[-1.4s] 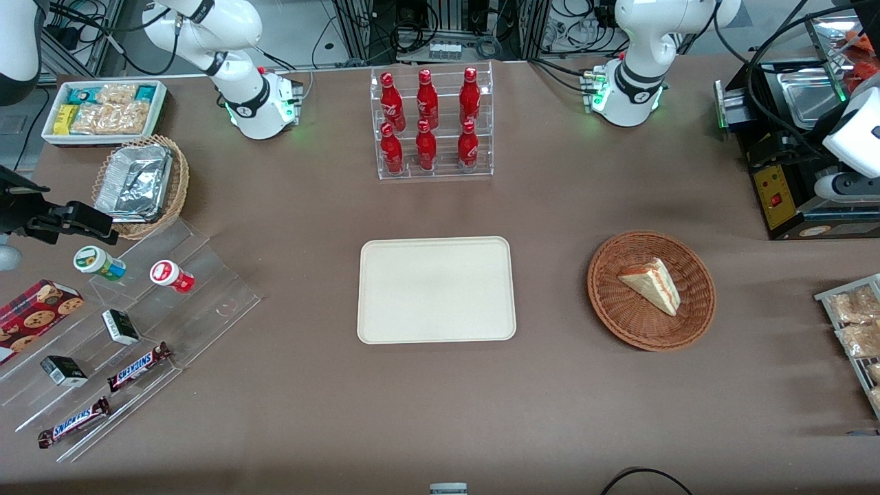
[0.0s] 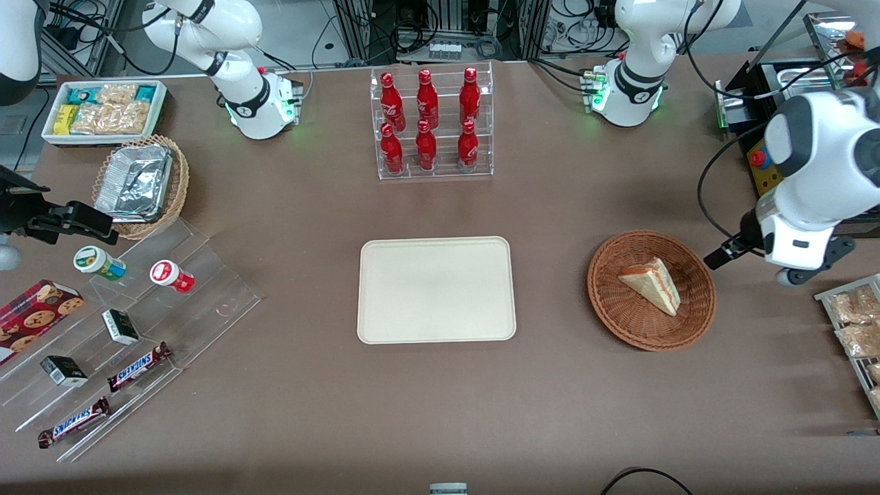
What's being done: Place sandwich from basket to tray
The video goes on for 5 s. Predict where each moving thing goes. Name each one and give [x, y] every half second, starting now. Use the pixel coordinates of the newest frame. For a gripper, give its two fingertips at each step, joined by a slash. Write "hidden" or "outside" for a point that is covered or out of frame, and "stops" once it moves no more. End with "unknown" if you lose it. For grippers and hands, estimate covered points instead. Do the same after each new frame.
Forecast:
triangular sandwich: [652, 285] [652, 285] [652, 285] [653, 282] [654, 280] [655, 278] [582, 274] [502, 284] [450, 286] [437, 284] [435, 283]
gripper: [709, 263]/[744, 240] [680, 274]/[707, 248] [652, 284]/[677, 258] [646, 288]/[670, 263] [648, 283]/[657, 273] [652, 269]/[658, 264] [581, 252]/[588, 249] [494, 265]/[501, 263] [443, 272]/[448, 271] [432, 273]/[438, 272] [429, 272]/[441, 272]

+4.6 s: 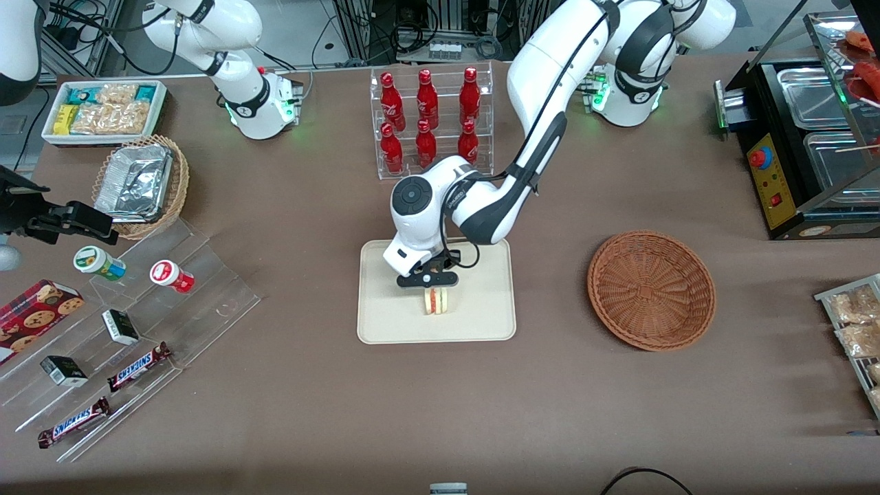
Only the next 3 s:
gripper: [433, 273]/[438, 272] [424, 272]/[445, 271] [426, 277]/[467, 271] [496, 264]/[542, 250] [609, 237]/[660, 227] [715, 213]/[769, 208] [742, 192]/[797, 188]

